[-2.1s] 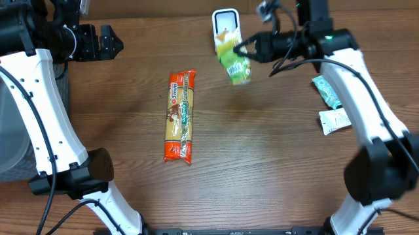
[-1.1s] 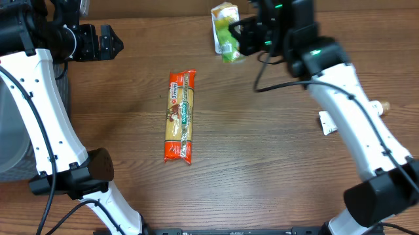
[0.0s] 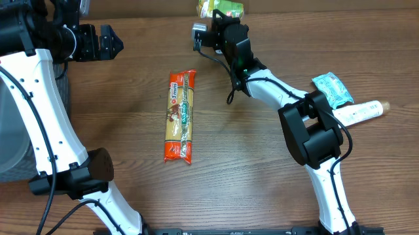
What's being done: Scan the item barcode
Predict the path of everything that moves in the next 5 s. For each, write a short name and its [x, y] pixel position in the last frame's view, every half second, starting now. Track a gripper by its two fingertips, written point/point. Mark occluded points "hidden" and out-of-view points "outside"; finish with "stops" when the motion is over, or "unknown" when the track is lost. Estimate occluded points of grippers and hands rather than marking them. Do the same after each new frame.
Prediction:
green snack pouch: [221, 8] [216, 16] [214, 18] [208, 25] [249, 51] [312, 81] stops
teal wipes packet: [332, 90] [332, 90] [332, 90] [332, 90] [341, 89] [354, 87] hidden [358, 84] stops
right gripper: [215, 10]/[221, 13] [211, 19]/[217, 20] [208, 20]/[215, 22] [205, 23]/[211, 28] [258, 47]/[268, 54] [332, 78]/[348, 85] [294, 54]/[309, 72] [213, 88]/[216, 73] [171, 115]/[196, 110] [161, 126]/[195, 117] [161, 131]/[196, 110]

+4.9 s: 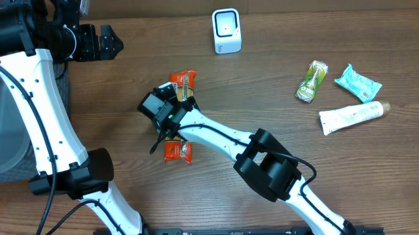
orange-ended spaghetti pack: [180, 116] [184, 116] [187, 114] [191, 117] [196, 122] [201, 127] [201, 127] [203, 125] [205, 121] [212, 121] [218, 121]
right gripper: [160, 131]/[195, 110] [165, 134]/[198, 112] [172, 130]/[197, 111] [185, 124]/[203, 110] [200, 116]/[213, 107] [216, 108]/[224, 105] [188, 127]/[208, 111] [185, 135]/[205, 113] [189, 125]/[203, 111] [196, 113]/[212, 103] [201, 106]/[217, 97]

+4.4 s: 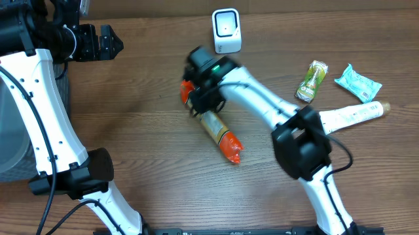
orange-ended spaghetti pack: [210, 121] [217, 121] [224, 121] [230, 121] [230, 121] [231, 120] [240, 105] [245, 85] [243, 84] [235, 85] [232, 104]
right gripper: [195, 114]/[211, 104] [200, 108]/[216, 99] [205, 101]/[221, 93] [209, 95]/[226, 87] [192, 119]/[213, 114] [210, 139]/[234, 135] [234, 127]/[255, 119] [244, 95]/[263, 95] [234, 80]/[264, 100] [234, 82]/[258, 99] [237, 103]/[256, 112]

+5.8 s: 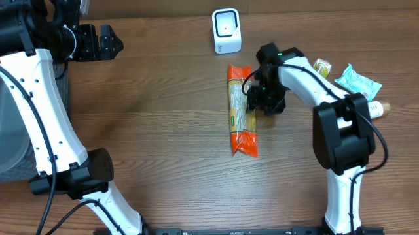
orange-ended spaghetti pack: [243, 110] [243, 109] [242, 109] [242, 109] [241, 110] [244, 113] [249, 115] [254, 118] [256, 119] [254, 120] [254, 84]
right gripper: [249, 110]/[269, 112] [245, 113]/[263, 97] [239, 117]/[257, 83] [240, 119]/[254, 85] [246, 120]/[254, 86] [247, 122]/[255, 87] [246, 123]/[255, 86] [245, 124]/[256, 86] [243, 132]/[254, 96] [249, 134]/[254, 101] [252, 99]/[255, 70]

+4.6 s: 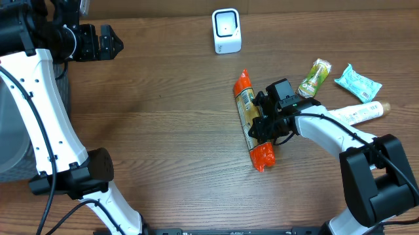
orange-ended spaghetti pack: [253, 121] [254, 75] hidden [257, 12] [247, 15] [248, 16] [247, 19] [244, 22] [247, 19] [249, 23] [243, 39]
right gripper: [251, 134]/[255, 102] [252, 90]/[255, 62] [251, 25]/[261, 23] [251, 10]/[263, 8] [248, 18]/[261, 14] [250, 20]/[263, 14] [248, 22]/[261, 17] [245, 25]/[258, 20] [246, 22]/[259, 16] [245, 24]/[257, 17] [237, 38]/[247, 31]

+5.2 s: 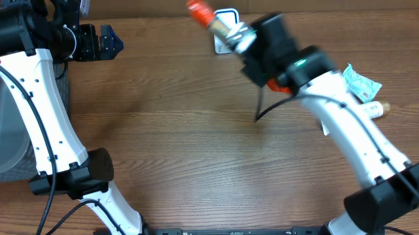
orange-ended spaghetti pack: [240, 46] [332, 52] [367, 77] [363, 94] stops
right gripper: [234, 43]/[244, 36] [325, 58]/[333, 53] [358, 79]/[364, 70] [343, 86]/[349, 72] [321, 72]/[331, 73] [315, 83]/[319, 109] [313, 85]/[317, 111] [306, 71]/[306, 100] [303, 89]/[338, 91] [304, 117]/[337, 117] [307, 125]/[340, 124]

